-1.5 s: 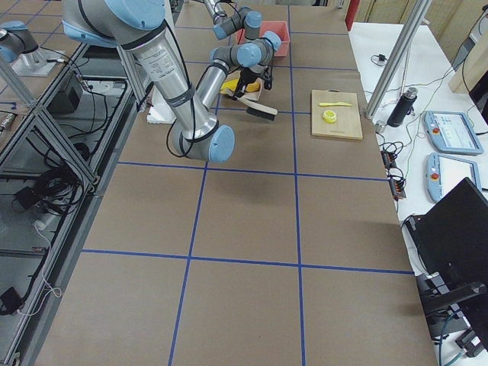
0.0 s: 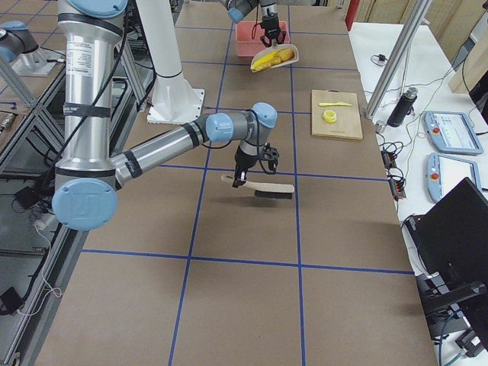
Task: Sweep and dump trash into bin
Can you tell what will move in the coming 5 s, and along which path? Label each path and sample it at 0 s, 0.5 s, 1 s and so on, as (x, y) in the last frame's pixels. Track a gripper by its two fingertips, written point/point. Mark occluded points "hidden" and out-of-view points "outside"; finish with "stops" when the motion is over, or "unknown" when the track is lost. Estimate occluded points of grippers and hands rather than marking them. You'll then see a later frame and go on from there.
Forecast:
beige hand brush with black bristles: (263, 188) (256, 208) (248, 227) (242, 242) (241, 242) stops
beige dustpan: (274, 57) (273, 38) (272, 20) (271, 6) (270, 5) (269, 5) (270, 5) (271, 5) (272, 5) (273, 7) (277, 14)
yellow toy corn cob: (264, 61) (263, 43) (262, 24) (260, 11) (257, 10) (254, 10) (253, 20) (251, 33) (251, 41) stops
brown toy potato: (286, 54) (281, 36) (276, 17) (272, 4) (268, 4) (264, 5) hidden hidden hidden hidden hidden
tan toy ginger root: (273, 62) (271, 44) (269, 27) (266, 16) (261, 24) (257, 31) hidden hidden hidden hidden hidden
robot's left gripper: (276, 56)/(276, 56) (279, 37)/(279, 37) (269, 17)/(269, 17) (260, 5)/(260, 5) (260, 1)/(260, 1) outside outside outside outside outside (274, 5)/(274, 5)
robot's right gripper: (235, 182)/(235, 187) (221, 220)/(221, 227) (217, 235)/(216, 242) (216, 236)/(215, 243) (216, 236)/(216, 243) (217, 236)/(216, 244) (221, 224)/(219, 248) (229, 226)/(229, 251) (252, 231)/(252, 257) (263, 231)/(264, 257) (262, 235)/(262, 261)

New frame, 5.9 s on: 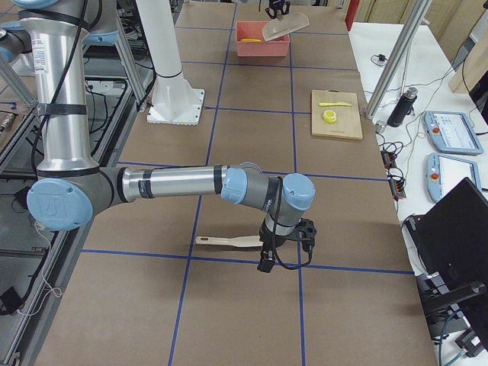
beige dustpan: (285, 26) (284, 52) (280, 71) (277, 82) (276, 86) (274, 90) stops
robot's left gripper: (280, 28)/(280, 28) (281, 50)/(281, 50) (275, 70)/(275, 70) (277, 73)/(277, 73) (276, 77)/(276, 77) (275, 80)/(275, 80) (273, 83)/(273, 83) (274, 85)/(274, 85) (280, 84)/(270, 83) (287, 74)/(272, 73) (296, 56)/(280, 58)
robot's right gripper: (262, 242)/(261, 268) (262, 242)/(260, 269) (261, 242)/(259, 269) (262, 239)/(261, 265) (270, 239)/(271, 265) (273, 238)/(274, 264) (279, 231)/(282, 257) stops

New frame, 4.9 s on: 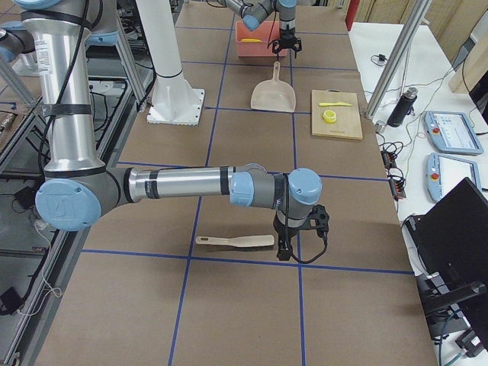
robot's left gripper: (294, 60)/(278, 61) (305, 37)/(290, 42) (302, 20)/(290, 25) (291, 3)/(281, 8) outside outside stops

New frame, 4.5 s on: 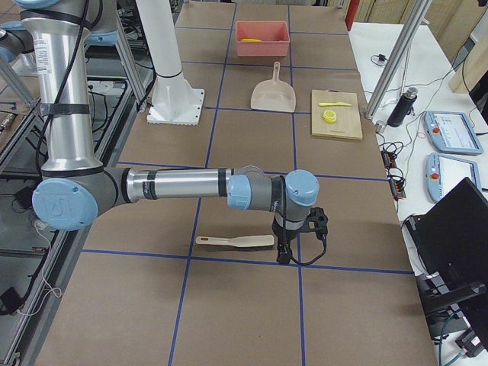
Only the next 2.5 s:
robot's right gripper: (277, 233)/(280, 260) (280, 232)/(283, 258) (280, 232)/(284, 259) (279, 237)/(283, 263) (283, 248)/(290, 274) (283, 252)/(290, 278)

